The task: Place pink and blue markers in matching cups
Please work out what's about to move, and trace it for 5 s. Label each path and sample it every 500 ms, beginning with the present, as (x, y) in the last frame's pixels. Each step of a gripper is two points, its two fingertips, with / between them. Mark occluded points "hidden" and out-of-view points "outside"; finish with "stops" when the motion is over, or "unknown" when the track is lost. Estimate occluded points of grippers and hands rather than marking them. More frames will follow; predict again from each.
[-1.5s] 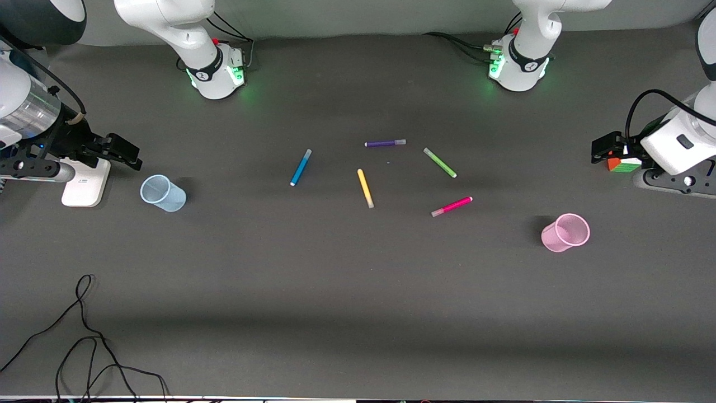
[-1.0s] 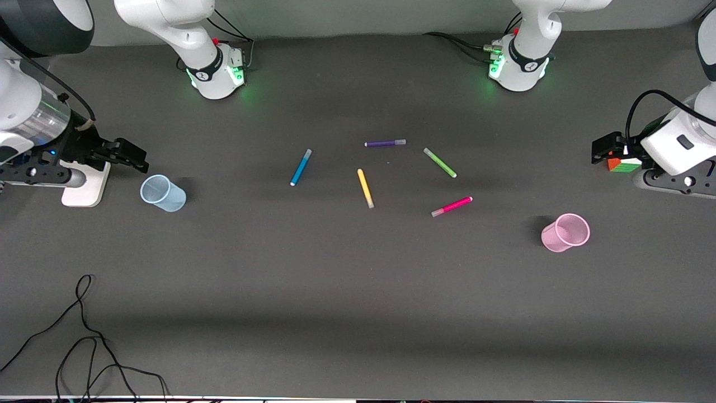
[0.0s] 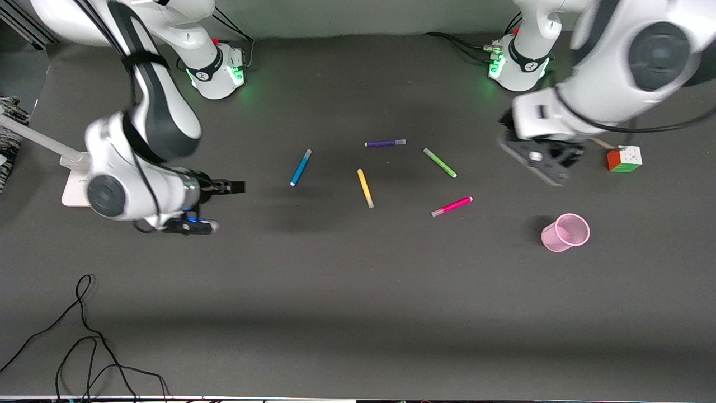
blue marker: (301, 167) (301, 167) (301, 167) (301, 167) (301, 167) (301, 167) (301, 167) (302, 168) (301, 168) (255, 171) (202, 174)
pink marker: (452, 206) (452, 206) (452, 206) (452, 206) (452, 206) (452, 206) (452, 206) (455, 215) (480, 223) (531, 214) (586, 204)
robot's left gripper: (507, 134)/(541, 160) (473, 131)/(502, 158) (473, 145)/(497, 171) (462, 166)/(483, 189) (455, 185)/(475, 207) (455, 191)/(475, 211) (458, 198)/(469, 209) (461, 202)/(465, 206) (481, 205)/(486, 209) (558, 186)/(564, 188) (619, 175)/(626, 176)
robot's right gripper: (211, 184)/(242, 185) (250, 189)/(277, 197) (269, 184)/(294, 191) (268, 184)/(294, 191) (276, 181)/(300, 189) (277, 177)/(300, 185) (284, 175)/(303, 183) (293, 177)/(298, 179) (293, 178)/(297, 180) (243, 188)/(249, 189) (188, 183)/(194, 184)

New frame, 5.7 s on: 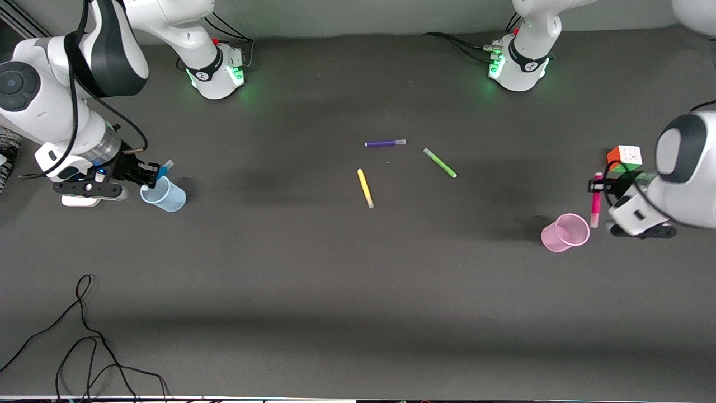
blue marker: (158, 176) (128, 190) (147, 198) (156, 198) stops
pink marker: (596, 200) (578, 210) (573, 211) (572, 215) (567, 227) stops
robot's left gripper: (593, 183)/(600, 183) (575, 194)/(582, 194) (571, 196)/(577, 196) (570, 200)/(578, 200) (565, 205)/(598, 204) (585, 204)/(623, 202) (595, 191)/(638, 191) (601, 178)/(645, 178) (600, 170)/(645, 170) stops
robot's right gripper: (146, 184)/(152, 185) (117, 198)/(123, 198) (134, 207)/(140, 207) (138, 203)/(148, 203) (111, 191)/(144, 189) (90, 180)/(128, 176) (80, 172)/(121, 168) (78, 168)/(118, 163) (76, 167)/(116, 163) (76, 167)/(116, 163) (67, 170)/(109, 165)

